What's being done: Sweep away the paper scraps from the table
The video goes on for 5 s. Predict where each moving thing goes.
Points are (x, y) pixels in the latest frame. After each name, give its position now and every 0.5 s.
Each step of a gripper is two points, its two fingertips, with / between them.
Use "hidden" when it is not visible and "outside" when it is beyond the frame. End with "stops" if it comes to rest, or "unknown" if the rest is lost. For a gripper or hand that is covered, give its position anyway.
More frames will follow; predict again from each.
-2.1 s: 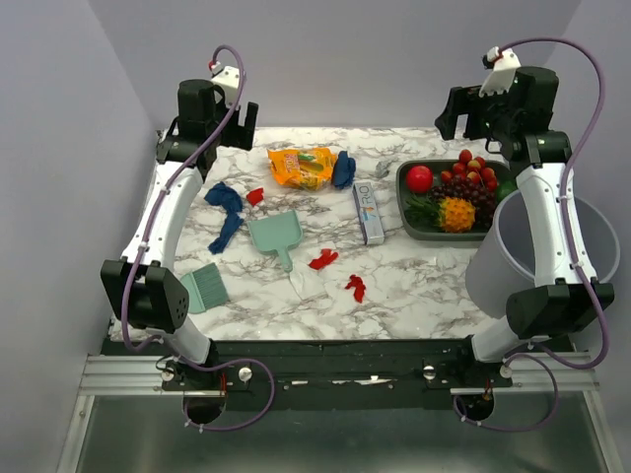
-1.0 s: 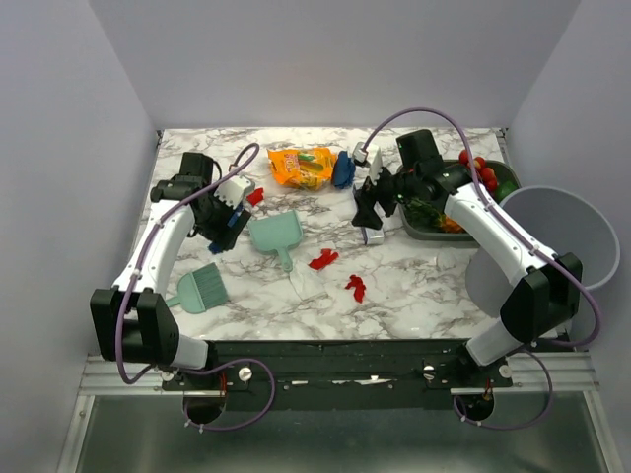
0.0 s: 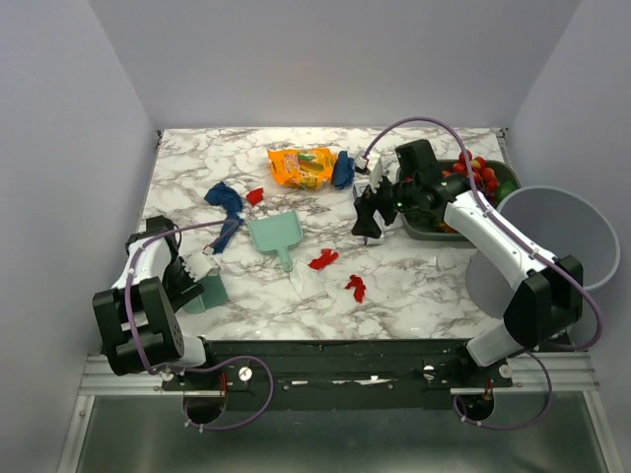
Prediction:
green hand brush: (200, 291) (200, 293) (200, 294) (226, 243) (295, 203) (312, 193) (320, 180) (334, 162) (340, 151) (341, 137) (340, 135)
robot's left gripper: (159, 298)/(171, 315) (167, 296)/(176, 308) (170, 306)/(172, 309) (193, 257)/(196, 261) (262, 212)/(264, 217) (282, 197)/(284, 202) (287, 196)/(289, 200) (262, 157)/(286, 169) (291, 158)/(296, 156) (302, 159)/(304, 160) (304, 158)/(305, 158)
robot's right gripper: (352, 232)/(363, 209) (352, 232)/(364, 209) (353, 231)/(367, 209) (335, 189)/(353, 172) (321, 179)/(336, 168) (320, 184)/(334, 174) (317, 185)/(318, 184) (345, 165)/(345, 165) (346, 159)/(346, 159) (344, 143)/(344, 143) (344, 142)/(344, 142)

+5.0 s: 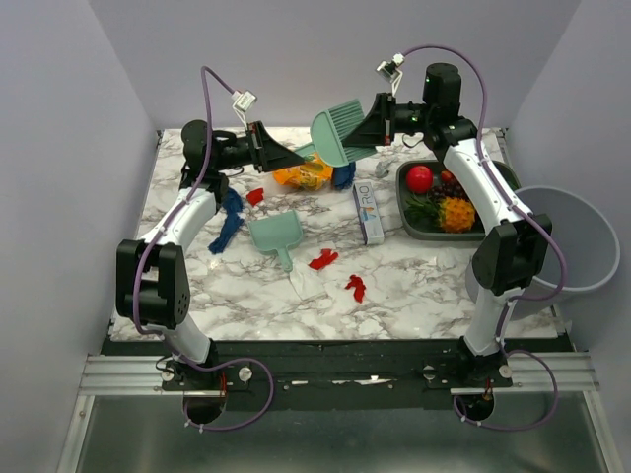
green hand brush: (340, 135) (334, 139) (327, 193) (328, 205) (330, 197) (331, 196) (331, 195) (331, 195) (300, 194) (228, 192) (193, 203)
robot's left gripper: (304, 158)/(305, 158) (300, 157)/(300, 157) (287, 208)/(287, 209) (294, 206)/(294, 206) (297, 195)/(297, 196) (304, 184)/(307, 192) (305, 185)/(306, 187) (306, 180)/(307, 183) (301, 186)/(301, 186) (215, 185)/(216, 186) (186, 199)/(187, 199)
robot's right gripper: (344, 142)/(344, 142) (353, 143)/(356, 132) (348, 175)/(350, 149) (340, 201)/(338, 178) (333, 198)/(332, 188) (328, 194)/(328, 192) (328, 194)/(328, 193) (327, 195)/(327, 193) (329, 195)/(330, 184) (328, 196)/(342, 175) (292, 244)/(307, 229)

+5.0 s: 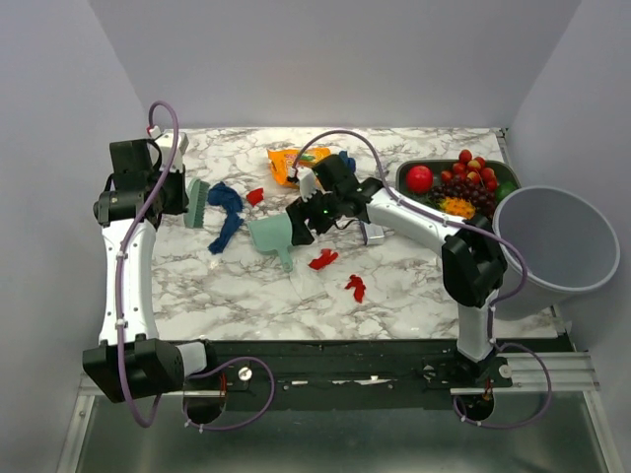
green hand brush: (193, 203) (190, 213) (192, 213) (200, 212) (207, 210) (211, 205) (217, 196) (229, 179) (253, 201) (282, 220) (340, 227)
green dustpan: (276, 236) (276, 236) (274, 236) (274, 234) (274, 233) (274, 233) (281, 227) (296, 214) (345, 244) (383, 225) (423, 173)
robot's left gripper: (186, 199)/(187, 199) (184, 211)/(185, 211) (184, 212)/(185, 212) (190, 210)/(192, 210) (197, 209)/(198, 209) (199, 200)/(200, 200) (200, 200)/(201, 200) (211, 175)/(212, 175) (243, 196)/(244, 197) (268, 204)/(268, 205) (311, 210)/(311, 211)
robot's right gripper: (292, 244)/(307, 229) (273, 268)/(295, 253) (273, 262)/(289, 251) (286, 255)/(297, 243) (292, 255)/(301, 240) (297, 255)/(304, 243) (304, 251)/(306, 247) (324, 232)/(328, 226) (389, 284)/(392, 276) (416, 246)/(422, 239) (448, 230)/(456, 224)

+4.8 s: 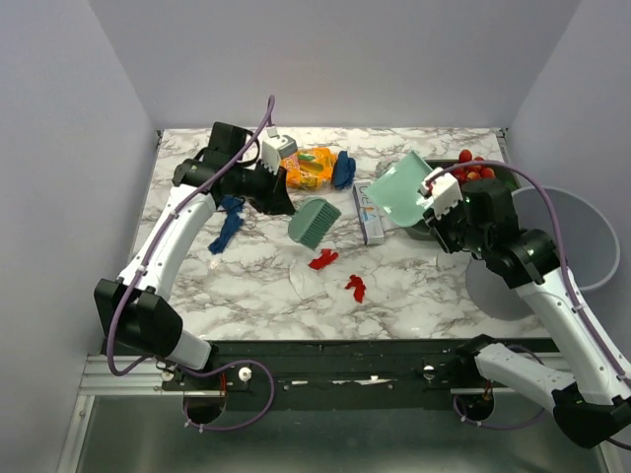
green hand brush: (312, 222) (383, 235) (445, 247) (439, 258) (427, 282) (364, 261) (322, 227) (302, 203) (301, 217) (312, 242) (335, 260)
green dustpan: (403, 190) (453, 146) (472, 125) (470, 115) (471, 110) (453, 126) (418, 167) (402, 227) (403, 268) (405, 286) (404, 287)
jagged red paper scrap: (356, 288) (356, 288) (356, 288) (356, 288) (356, 288) (355, 287) (344, 282) (339, 280) (339, 280) (339, 280) (345, 283)
oblong red paper scrap: (322, 259) (322, 259) (322, 259) (322, 259) (322, 259) (322, 258) (314, 244) (311, 237) (311, 236) hidden (311, 236)
crumpled white tissue scrap: (449, 260) (449, 260) hidden hidden hidden hidden (374, 264) stops
robot's left gripper: (294, 209)/(295, 210) (359, 215)/(360, 215) (419, 233)/(420, 233) (417, 245)/(417, 245) (405, 267)/(405, 266) (341, 251)/(342, 250) (296, 227)/(296, 226) (286, 180)/(287, 181) (286, 202)/(287, 203) (301, 222)/(302, 223) (328, 238)/(328, 239)
robot's right gripper: (434, 229)/(442, 223) (483, 187)/(493, 183) (483, 175)/(493, 172) (479, 164)/(489, 162) (478, 161)/(488, 159) (465, 170)/(474, 168) (446, 177)/(455, 174) (431, 250)/(435, 244) (442, 287)/(445, 280) (443, 299)/(446, 292) (442, 300)/(444, 293)

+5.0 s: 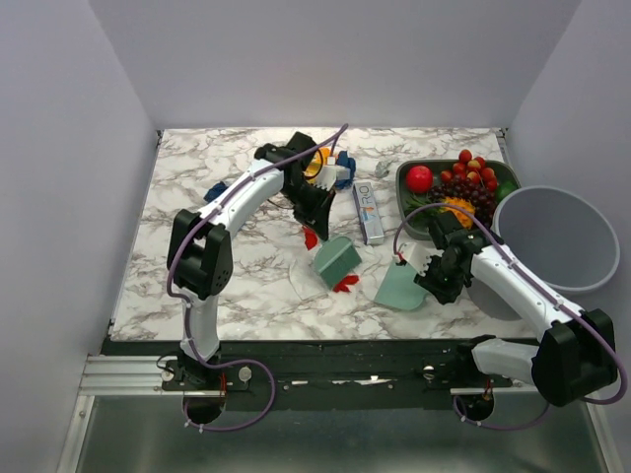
green hand brush: (335, 260) (360, 255) (332, 242) (339, 256) (377, 269) (357, 238) (361, 270) (389, 259) (387, 221) (389, 234) (359, 256)
green dustpan: (404, 287) (398, 288) (403, 294) (401, 295) (395, 291) (404, 301) (404, 301) (405, 301) (411, 300) stops
jagged red paper scrap: (345, 283) (357, 292) (359, 292) (359, 292) (373, 302) (376, 293) (384, 294) (404, 290) (410, 286) (412, 287) (398, 289)
crumpled white tissue scrap: (374, 264) hidden (374, 264) (374, 264) hidden (380, 273) hidden hidden (385, 276) stops
robot's left gripper: (327, 238)/(328, 238) (357, 238)/(358, 238) (320, 217)/(320, 217) (328, 232)/(329, 232) (366, 246)/(367, 246) (346, 217)/(347, 218) (343, 253)/(344, 253) (387, 239)/(388, 240) (379, 201)/(380, 202) (380, 217)/(380, 217) (338, 254)/(338, 254)
robot's right gripper: (442, 300)/(444, 293) (435, 303)/(438, 296) (441, 310)/(444, 303) (440, 310)/(442, 303) (435, 305)/(438, 299) (442, 317)/(445, 310) (443, 317)/(446, 310) (444, 316)/(447, 309) (452, 317)/(456, 311) stops

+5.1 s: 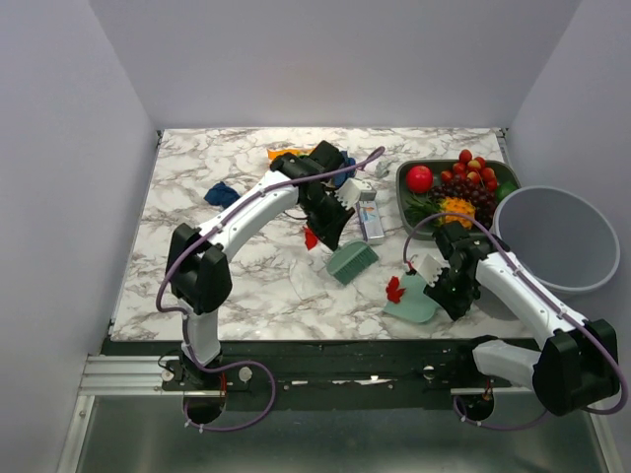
green hand brush: (351, 261) (334, 244) (351, 262) (348, 240) (285, 219) (254, 253) (307, 270) (329, 270) (326, 247) (329, 222) (330, 223)
green dustpan: (414, 299) (412, 297) (404, 295) (388, 279) (373, 271) (367, 293) (355, 287) (343, 293) (334, 285) (334, 278) (334, 274)
jagged red paper scrap: (394, 290) (393, 290) (395, 287) (392, 279) (379, 273) (370, 293) (356, 283) (359, 290) (352, 280) (350, 273) (349, 271)
white paper scrap: (307, 282) (307, 282) (307, 282) (307, 282) (307, 282) (307, 282) (318, 295) (333, 294) (323, 282) (315, 259) (317, 261)
crumpled white tissue scrap: (385, 276) (385, 276) (383, 280) (383, 277) (371, 272) (361, 294) (346, 286) (352, 292) (344, 278) (339, 273) (339, 270)
robot's left gripper: (336, 248)/(336, 249) (320, 234)/(321, 235) (337, 246)/(337, 246) (348, 238)/(348, 239) (276, 212)/(277, 213) (254, 243)/(255, 243) (298, 251)/(299, 252) (319, 250)/(319, 251) (316, 233)/(317, 234) (316, 210)/(316, 210) (324, 188)/(325, 189)
robot's right gripper: (455, 316)/(458, 309) (453, 312)/(456, 305) (444, 305)/(446, 298) (429, 295)/(431, 288) (411, 286)/(412, 279) (407, 300)/(408, 293) (394, 292)/(395, 285) (382, 296)/(382, 289) (374, 291)/(375, 284) (374, 286)/(375, 279) (370, 277)/(371, 269)

